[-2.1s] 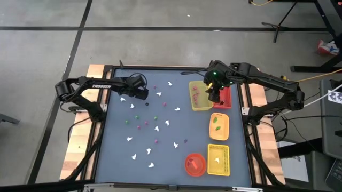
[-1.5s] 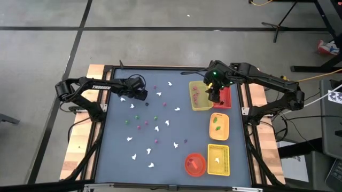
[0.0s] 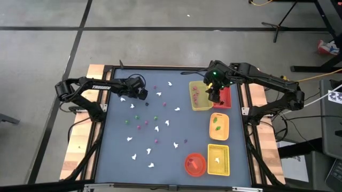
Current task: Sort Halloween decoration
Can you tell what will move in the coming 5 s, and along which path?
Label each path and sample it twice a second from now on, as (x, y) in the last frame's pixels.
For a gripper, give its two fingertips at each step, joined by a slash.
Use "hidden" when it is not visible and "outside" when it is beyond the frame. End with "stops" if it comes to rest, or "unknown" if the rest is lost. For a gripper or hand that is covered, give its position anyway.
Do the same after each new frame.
small pink decoration: hidden hidden hidden hidden hidden hidden (179, 149) (190, 161) (195, 167) (194, 167) (191, 164)
robot's left gripper: (136, 94)/(137, 94) (136, 94)/(137, 94) (137, 94)/(137, 94) (145, 89)/(146, 89) (163, 97)/(163, 98) (172, 121)/(173, 121) (177, 146)/(177, 146) (190, 163)/(190, 163) (194, 169)/(194, 169) (194, 165)/(194, 168) (193, 163)/(194, 169)

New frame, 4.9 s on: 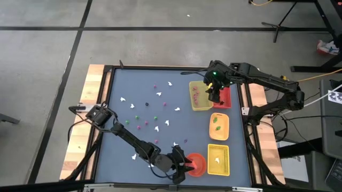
robot's left gripper: (193, 163)/(194, 169) (194, 160)/(195, 166) (196, 157)/(196, 163) (198, 152)/(198, 158) (192, 145)/(192, 151) (182, 143)/(181, 149) (180, 143)/(178, 148) stops

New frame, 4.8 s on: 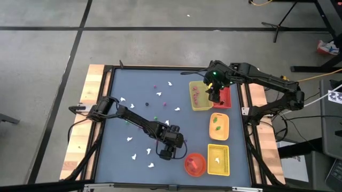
white ghost figure: hidden hidden hidden hidden hidden hidden hidden (209, 149) (211, 152) (216, 156) (219, 156)
robot's left gripper: (177, 143)/(176, 149) (178, 143)/(176, 148) (177, 145)/(176, 148) (177, 145)/(176, 147) (177, 146)/(177, 147) (181, 147)/(180, 148) (198, 147)/(198, 148) (210, 148)/(210, 149) (213, 153)/(213, 154) (217, 154)/(217, 156) (221, 157)/(221, 159)
robot's right gripper: (206, 92)/(207, 86) (206, 92)/(207, 86) (206, 92)/(207, 86) (206, 92)/(207, 86) (206, 92)/(207, 86) (210, 93)/(211, 87) (216, 91)/(217, 85) stops

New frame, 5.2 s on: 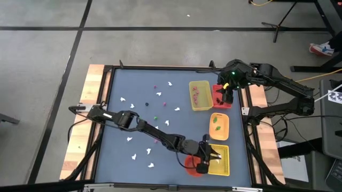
white ghost figure: (219, 156) (212, 155) stops
white ghost figure: (217, 160) (221, 165) stops
robot's left gripper: (221, 156)/(221, 158) (221, 152)/(221, 159) (221, 152)/(221, 159) (214, 144)/(214, 152) (192, 124)/(192, 132) (175, 118)/(175, 125) (159, 114)/(160, 121) (151, 112)/(151, 118) stops
robot's right gripper: (216, 91)/(217, 85) (216, 91)/(217, 85) (216, 91)/(217, 85) (216, 91)/(218, 85) (215, 91)/(216, 85) (202, 90)/(203, 83) (187, 93)/(188, 87) (171, 98)/(171, 92) (163, 103)/(162, 98) (163, 106)/(162, 100) (164, 107)/(163, 101)

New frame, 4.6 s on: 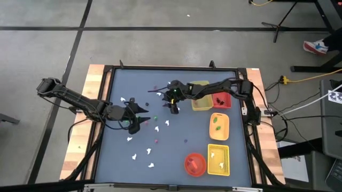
small purple decoration: (164, 104) (164, 104) (164, 103) (165, 103) (170, 99) (183, 98) hidden hidden hidden hidden hidden
robot's right gripper: (163, 106)/(162, 100) (164, 107)/(164, 102) (164, 105)/(164, 103) (164, 104)/(164, 102) (169, 100)/(169, 98) (182, 97)/(182, 96) (196, 100)/(196, 99) (197, 101)/(197, 99) (197, 101)/(197, 98) (197, 103)/(196, 96) (195, 102)/(194, 95)

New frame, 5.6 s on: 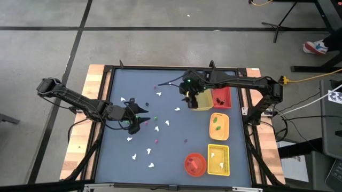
robot's right gripper: (182, 101)/(181, 94) (177, 112)/(175, 105) (178, 113)/(175, 106) (178, 112)/(176, 106) (179, 111)/(177, 104) (179, 112)/(177, 105) (179, 112)/(177, 106) (179, 112)/(178, 109) (179, 111)/(178, 109) (179, 111)/(178, 109) (181, 109)/(181, 107)

